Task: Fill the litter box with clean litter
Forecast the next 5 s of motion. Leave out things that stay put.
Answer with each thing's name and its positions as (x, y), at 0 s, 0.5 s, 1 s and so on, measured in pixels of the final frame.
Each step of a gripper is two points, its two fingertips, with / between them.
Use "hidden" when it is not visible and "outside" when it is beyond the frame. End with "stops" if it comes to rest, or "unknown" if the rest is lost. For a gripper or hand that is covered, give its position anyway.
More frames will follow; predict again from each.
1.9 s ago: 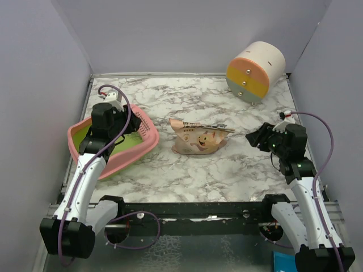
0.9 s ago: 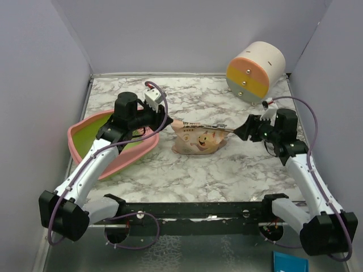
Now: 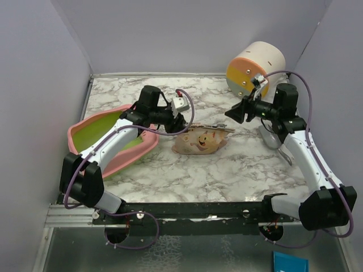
long thin bag clip: (209, 127) (209, 124) (209, 126) (210, 126) (210, 127) (210, 126) (210, 126) (214, 128) (223, 109) (225, 96) (220, 100)
robot's left gripper: (187, 123)/(189, 130) (184, 118)/(187, 126) (188, 122)/(190, 130) (190, 126)/(190, 126) (192, 127)/(192, 127) (191, 127)/(191, 127) (191, 127)/(191, 127) (191, 126)/(191, 126) (191, 125)/(191, 125) stops
robot's right gripper: (225, 113)/(231, 107) (222, 116)/(227, 110) (221, 112)/(226, 106) (220, 118)/(224, 109) (215, 122)/(220, 114) (219, 121)/(224, 111) (216, 127)/(222, 117) (218, 127)/(221, 123) (222, 123)/(222, 121) (228, 87)/(230, 86) (219, 100)/(221, 100)

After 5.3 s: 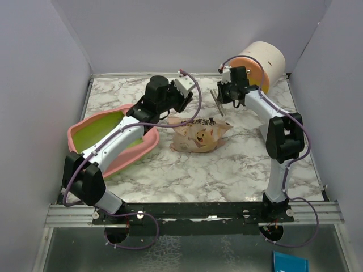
tan cat litter bag: (200, 135) (199, 135) (199, 134) (198, 133) (198, 130) (198, 128) (199, 127) stops
long thin bag clip: (217, 103) (219, 106) (221, 109) stops
robot's left gripper: (188, 94)/(193, 99) (168, 98)/(174, 101) (165, 106)/(172, 105) (167, 121)/(172, 118) (175, 116)/(179, 114) (188, 104)/(188, 104) (186, 107)/(186, 107) (186, 105)/(186, 105) (187, 106)/(187, 106) (191, 108)/(191, 108) (192, 108)/(192, 108)
robot's right gripper: (219, 100)/(221, 99) (217, 106)/(221, 105) (216, 106)/(228, 103) (228, 105)/(241, 101) (225, 127)/(236, 123) (220, 127)/(229, 124) (224, 116)/(232, 115) (224, 115)/(231, 113) (220, 112)/(224, 109) (214, 122)/(218, 119) (214, 122)/(215, 121)

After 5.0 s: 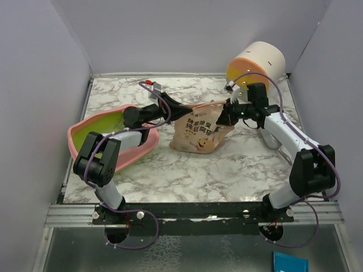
metal scoop: (274, 142) (274, 142) (274, 142) (274, 142) (274, 142) (273, 142) (272, 142) (268, 137) (253, 120) (217, 97) (206, 106)
robot's left gripper: (192, 108)/(192, 108) (190, 111)/(190, 111) (185, 101)/(187, 110) (173, 99)/(174, 100) (175, 103)/(176, 105) (176, 105)/(177, 106) (176, 105)/(177, 107) (176, 106)/(177, 107) (175, 102)/(179, 108) (179, 98)/(182, 112) (166, 96)/(172, 107)
robot's right gripper: (215, 122)/(215, 121) (222, 107)/(222, 106) (231, 102)/(237, 101) (265, 119)/(270, 122) (263, 132)/(270, 136) (278, 127)/(285, 132) (282, 133)/(291, 140) (276, 136)/(281, 140) (270, 130)/(271, 130) (220, 93)/(221, 92) (214, 91)/(216, 90)

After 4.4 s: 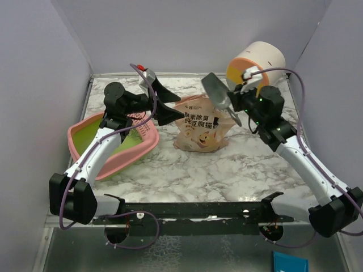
metal scoop: (219, 96) (208, 104) (196, 112) (188, 119) (190, 116) (186, 119) (189, 121) (189, 110) (189, 97) (198, 103) (200, 105)
robot's left gripper: (181, 98)/(184, 113) (166, 95)/(173, 109) (172, 92)/(176, 100) (171, 105)/(175, 111) (172, 105)/(175, 110) (175, 109)/(175, 109) (176, 117)/(176, 117) (166, 99)/(166, 99) (165, 96)/(165, 96) (180, 103)/(180, 103) (182, 102)/(182, 102)
robot's right gripper: (230, 91)/(231, 91) (214, 93)/(215, 92) (194, 105)/(195, 103) (198, 106)/(199, 105) (204, 104)/(205, 103) (196, 109)/(197, 108) (194, 113)/(206, 101) (234, 70)/(244, 67) (224, 97)/(225, 95) (220, 97)/(221, 94) (215, 101)/(217, 97)

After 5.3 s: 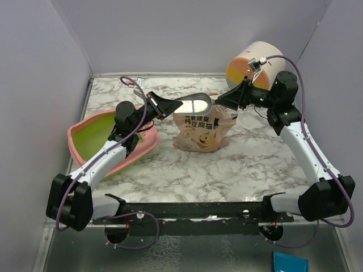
tan cat litter bag: (203, 124) (203, 124) (203, 124) (203, 124) (203, 124) (203, 124) (203, 126) (203, 129) (203, 131) (203, 134) (202, 135)
metal scoop: (200, 104) (200, 104) (200, 104) (204, 104) (231, 92) (243, 94) (241, 103) (238, 112) (235, 117) (230, 121) (224, 126)
robot's left gripper: (182, 102)/(182, 102) (183, 102)/(183, 102) (183, 102)/(183, 102) (180, 98)/(186, 99) (177, 95)/(184, 104) (193, 94)/(194, 101) (194, 107)/(194, 109) (196, 116)/(196, 116) (194, 115)/(194, 116) (196, 120)/(196, 120) (196, 122)/(196, 123)
robot's right gripper: (215, 101)/(217, 98) (216, 102)/(218, 99) (216, 103)/(217, 101) (220, 102)/(222, 101) (248, 83)/(253, 82) (255, 96)/(260, 95) (250, 97)/(255, 96) (246, 108)/(250, 107) (243, 115)/(247, 113) (236, 120)/(240, 119) (223, 126)/(227, 125)

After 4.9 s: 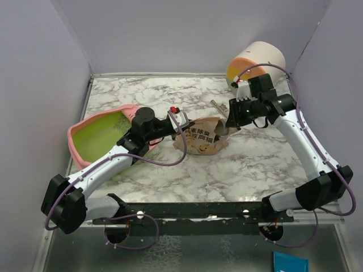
metal scoop: (225, 126) (221, 128) (217, 129) (215, 130) (212, 131) (210, 132) (211, 131) (222, 124) (228, 120) (230, 118) (232, 119)
robot's left gripper: (195, 122)/(195, 123) (196, 122)/(196, 122) (197, 122)/(197, 123) (199, 122)/(199, 122) (201, 118)/(201, 118) (201, 121)/(201, 121) (196, 118)/(197, 118) (196, 110)/(196, 111) (193, 110)/(194, 110) (191, 112)/(191, 112) (189, 108)/(190, 110)
robot's right gripper: (226, 125)/(230, 124) (221, 129)/(225, 128) (215, 132)/(219, 131) (208, 130)/(211, 129) (206, 129)/(208, 128) (207, 132)/(208, 132) (215, 127)/(216, 127) (229, 121)/(230, 122) (236, 116)/(236, 118) (239, 113)/(239, 114) (243, 115)/(243, 116)

